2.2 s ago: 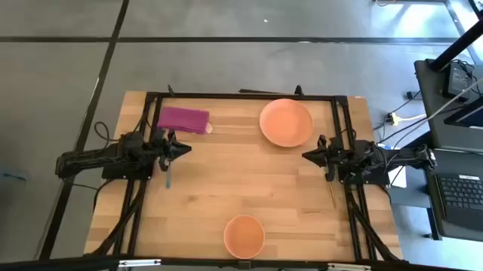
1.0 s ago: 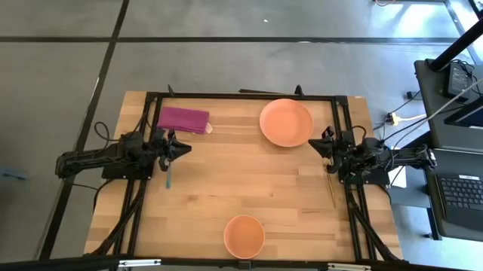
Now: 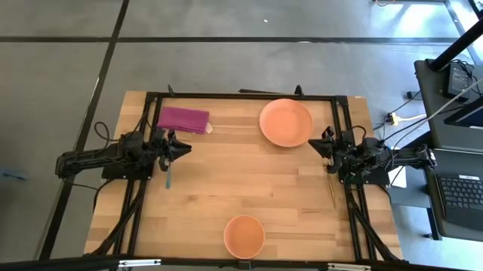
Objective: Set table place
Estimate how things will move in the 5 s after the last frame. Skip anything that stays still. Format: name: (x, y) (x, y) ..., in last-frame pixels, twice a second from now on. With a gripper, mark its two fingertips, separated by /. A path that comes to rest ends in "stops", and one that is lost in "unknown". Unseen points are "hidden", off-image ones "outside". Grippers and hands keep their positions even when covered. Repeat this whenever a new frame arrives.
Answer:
robot's left gripper: (192, 148)/(191, 150) (192, 147)/(191, 148) (191, 139)/(191, 140) (190, 138)/(190, 138) (192, 146)/(192, 146) stops
robot's right gripper: (309, 141)/(309, 141) (309, 141)/(309, 141) (312, 142)/(312, 142) (311, 137)/(311, 136) (318, 129)/(318, 129) (321, 121)/(321, 121) (311, 127)/(311, 127) (301, 129)/(301, 128) (285, 134)/(285, 134) (282, 135)/(285, 129) (278, 150)/(280, 143)

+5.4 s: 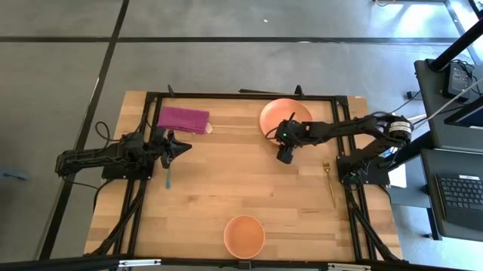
salmon pink plate: (286, 123) (282, 121) (258, 132) (243, 165) (242, 174) (240, 170) (237, 166) stops
robot's left gripper: (192, 147)/(192, 147) (192, 147)/(192, 147) (192, 147)/(192, 147) (192, 147)/(192, 148) (192, 145)/(192, 147) (192, 143)/(192, 144) (191, 143)/(191, 143) (184, 148)/(183, 150) (182, 145)/(181, 147) (218, 176)/(218, 178) (236, 206)/(235, 208)
robot's right gripper: (279, 147)/(282, 140) (280, 139)/(280, 138) (256, 159)/(256, 158) (256, 195)/(255, 195) (255, 197)/(255, 197) (255, 198)/(254, 195) (250, 195)/(248, 190) (259, 199)/(257, 193) (254, 186)/(253, 181) (266, 154)/(268, 149) (271, 182)/(271, 177)

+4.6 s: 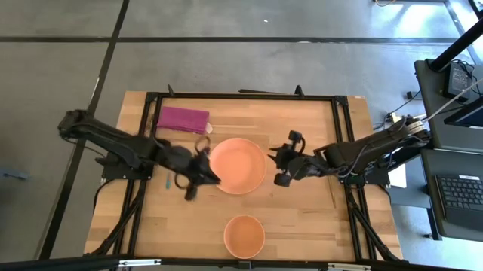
orange bowl: (244, 236) (244, 236) (244, 236) (244, 236) (244, 236) (244, 236) (242, 233) (240, 225) (238, 194) (235, 162) (235, 163)
robot's left gripper: (221, 182)/(221, 184) (237, 208)/(237, 210) (237, 213)/(237, 215) (242, 205)/(243, 207) (240, 207)/(241, 212) (237, 213)/(238, 219) (238, 215)/(238, 216) (241, 207)/(241, 207) (237, 166)/(237, 166) (228, 147)/(228, 147) (228, 148)/(229, 149)
robot's right gripper: (268, 155)/(270, 150) (273, 185)/(272, 180) (275, 195)/(274, 190) stops

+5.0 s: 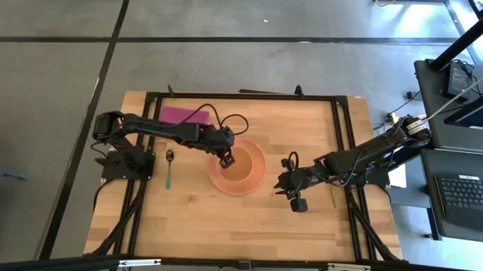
robot's left gripper: (229, 148)/(229, 148) (230, 149)/(231, 150) (229, 148)/(231, 151) (227, 140)/(229, 143) (225, 143)/(226, 146) (222, 129)/(223, 131) (221, 125)/(223, 128) (220, 127)/(222, 130) (218, 131)/(219, 133) (219, 138)/(219, 139) (219, 139)/(220, 141)
robot's right gripper: (276, 194)/(275, 189) (276, 194)/(275, 189) (276, 194)/(275, 189) (273, 191)/(273, 186) (277, 195)/(278, 191) (313, 185)/(317, 182) (327, 183)/(332, 182) (334, 184)/(339, 182) (323, 180)/(327, 178) (328, 187)/(332, 185) (327, 187)/(332, 185)

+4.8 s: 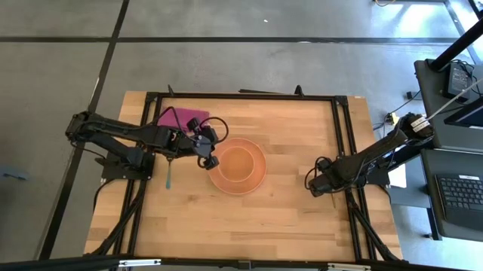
gold fork: (330, 183) (330, 183) (329, 183) (320, 176) (301, 166) (287, 162) (281, 163) stops
robot's right gripper: (328, 187)/(332, 185) (327, 186)/(332, 185) (329, 185)/(333, 184) (328, 182)/(328, 182) (298, 173)/(299, 173) (290, 158)/(291, 157) (282, 166)/(283, 166) (279, 165)/(282, 164) (276, 159)/(281, 156) (283, 167)/(288, 164) (295, 170)/(296, 169)

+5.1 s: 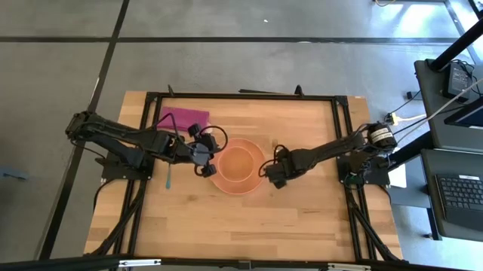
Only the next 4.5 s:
robot's left gripper: (219, 146)/(220, 148) (219, 146)/(220, 148) (219, 147)/(219, 147) (219, 146)/(220, 148) (217, 150)/(218, 151) (209, 158)/(209, 158) (183, 169)/(184, 169) (170, 174)/(172, 174) stops
robot's right gripper: (291, 171)/(291, 171) (287, 171)/(287, 171) (282, 173)/(282, 173) (279, 174)/(279, 174) (275, 167)/(276, 167) (277, 163)/(277, 163) (288, 178)/(288, 177) (293, 172)/(293, 172) (293, 160)/(293, 159) (292, 156)/(292, 155)

